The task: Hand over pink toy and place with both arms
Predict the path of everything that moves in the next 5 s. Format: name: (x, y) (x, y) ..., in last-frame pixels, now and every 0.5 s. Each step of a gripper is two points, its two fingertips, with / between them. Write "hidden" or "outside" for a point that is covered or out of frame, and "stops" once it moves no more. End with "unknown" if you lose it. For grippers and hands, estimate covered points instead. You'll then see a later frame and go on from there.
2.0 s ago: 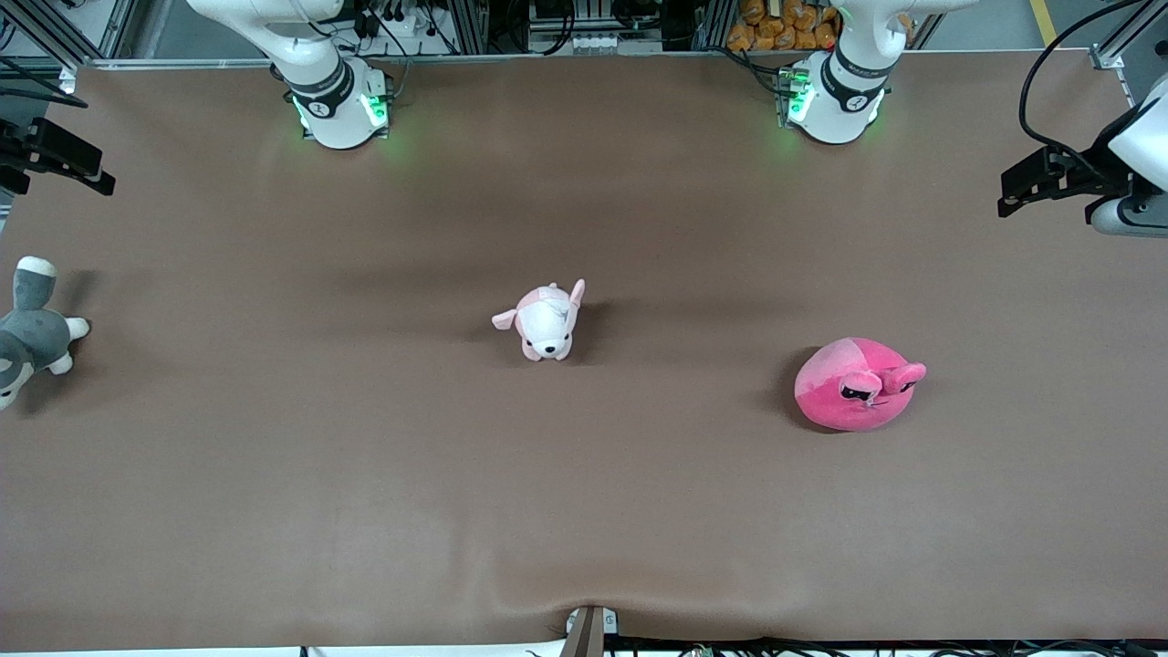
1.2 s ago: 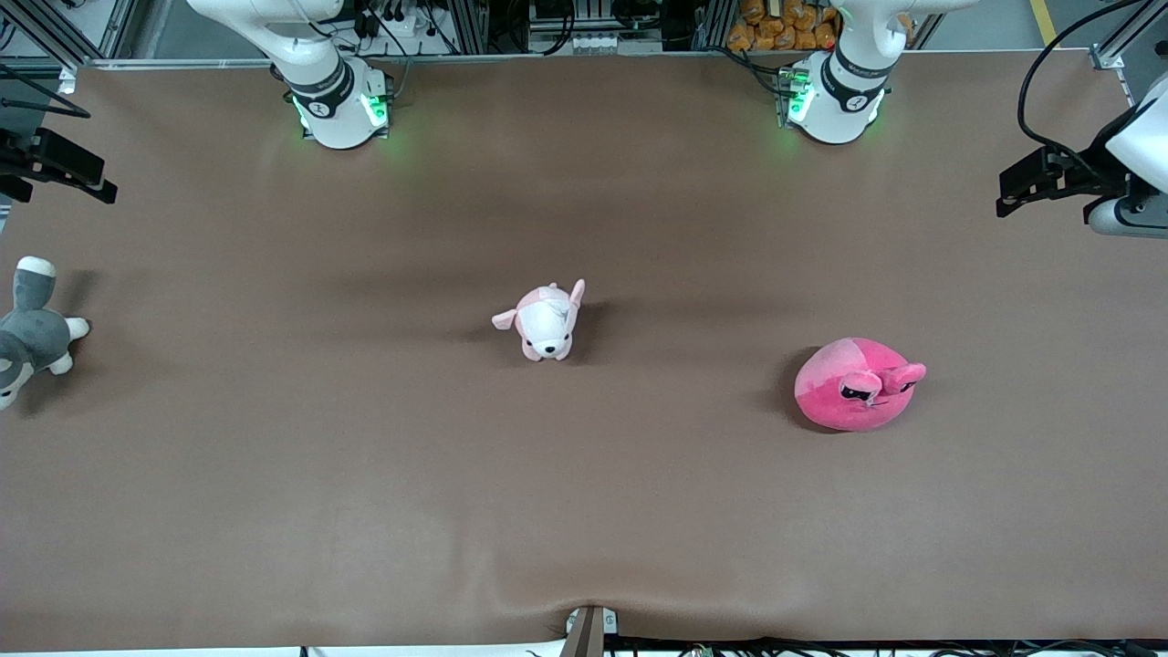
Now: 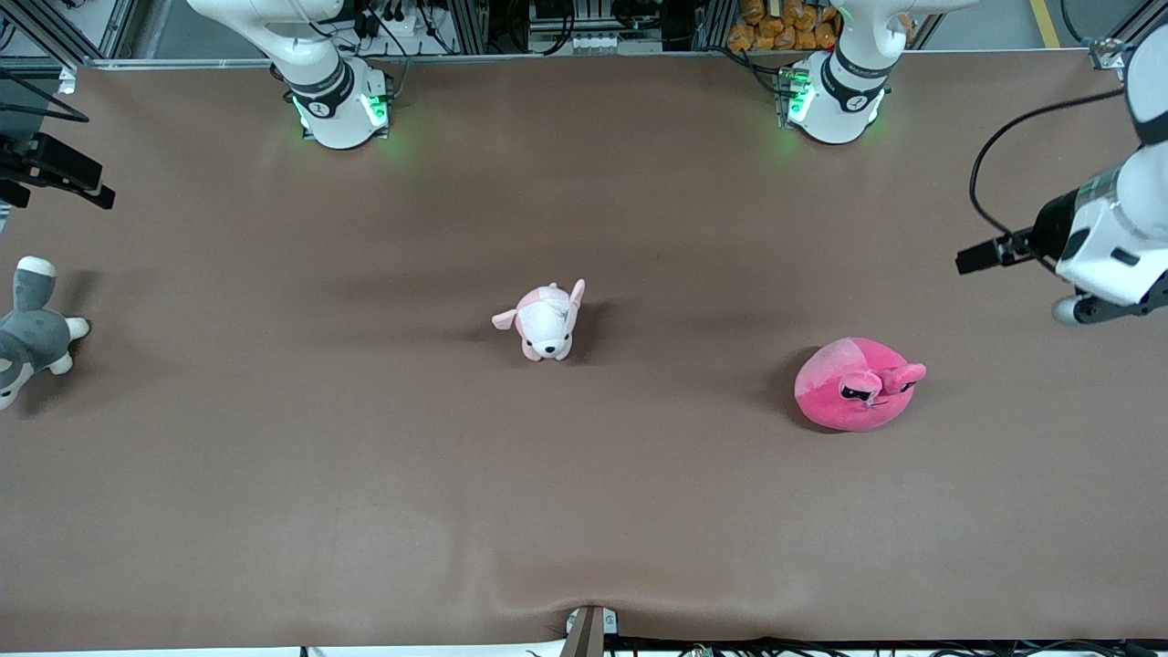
bright pink plush toy: (856, 383) (856, 383) (856, 383) (856, 383) (856, 383) (856, 383) (856, 383) (864, 395) (867, 405) (812, 387) (699, 329)
robot's left gripper: (969, 265)/(1038, 246) (956, 315)/(1010, 279) (945, 352)/(978, 301) (942, 384)/(943, 324) (927, 383)/(923, 326) (923, 388)/(912, 332) (919, 388)/(903, 347) (910, 374)/(907, 366) (911, 383)/(908, 376) (851, 354)/(849, 347) (729, 293)/(728, 285)
robot's right gripper: (30, 200)/(109, 201) (29, 202)/(108, 203) (29, 202)/(108, 203) (28, 202)/(107, 203) (28, 202)/(107, 204) (46, 236)/(123, 237) (63, 260)/(136, 262) (41, 273)/(115, 278) (71, 292)/(132, 303) (145, 274)/(181, 308) (266, 245)/(290, 298)

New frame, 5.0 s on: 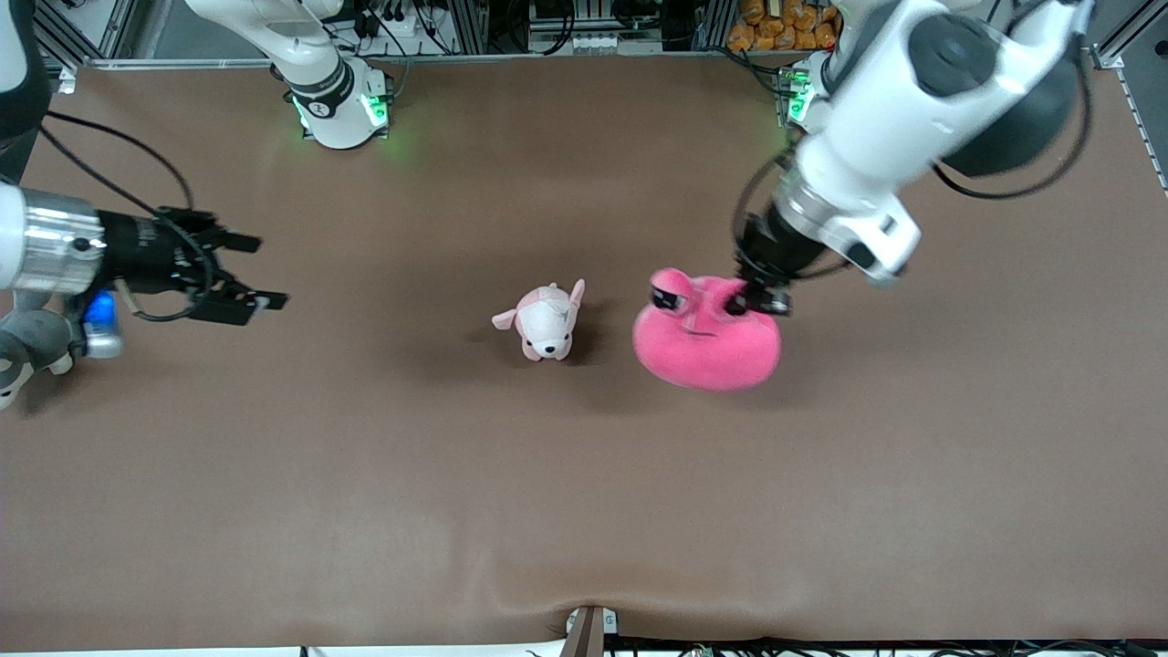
bright pink plush toy: (706, 332) (617, 296) (573, 305) (551, 325) (553, 327) (563, 328) (543, 331) (486, 359) (306, 368) (268, 365) (266, 369)
robot's left gripper: (739, 298)/(738, 290) (640, 261)/(640, 254) (598, 266)/(596, 258) (573, 288)/(571, 281) (572, 290)/(570, 283) (573, 291)/(571, 284) (577, 297)/(573, 283) (623, 334)/(603, 278) (737, 372)/(721, 309) (826, 398)/(817, 333) (861, 367)/(863, 304)
robot's right gripper: (256, 249)/(281, 300) (352, 237)/(368, 301) (439, 243)/(444, 314) (492, 228)/(492, 302) (506, 261)/(504, 305) (514, 283)/(514, 293) (508, 289)/(508, 297) (434, 321)/(432, 329) (247, 339)/(247, 346) (209, 347)/(209, 353) (207, 339)/(210, 357)

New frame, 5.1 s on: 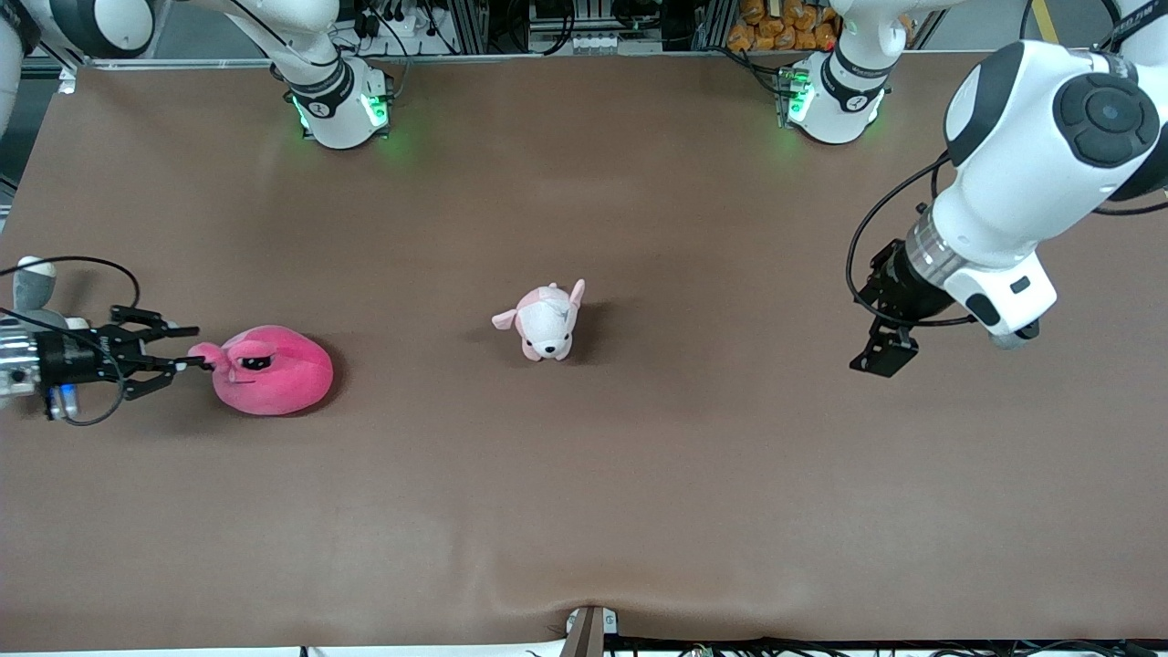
robot's left gripper: (863, 358)/(867, 296) (878, 342)/(896, 284) (906, 325)/(933, 271) (942, 294)/(985, 250) (963, 259)/(1023, 231) (962, 234)/(1033, 229) (976, 220)/(1052, 224) (1006, 216)/(1089, 221) (1007, 201)/(1090, 205) (1000, 195)/(1083, 200) (1004, 178)/(1089, 183)
robot's right gripper: (196, 332)/(201, 358) (170, 285)/(197, 333) (138, 236)/(205, 255) (77, 212)/(155, 212) (77, 199)/(152, 189) (82, 211)/(158, 201) (73, 217)/(150, 207) (71, 217)/(149, 207) (71, 220)/(148, 211) stops

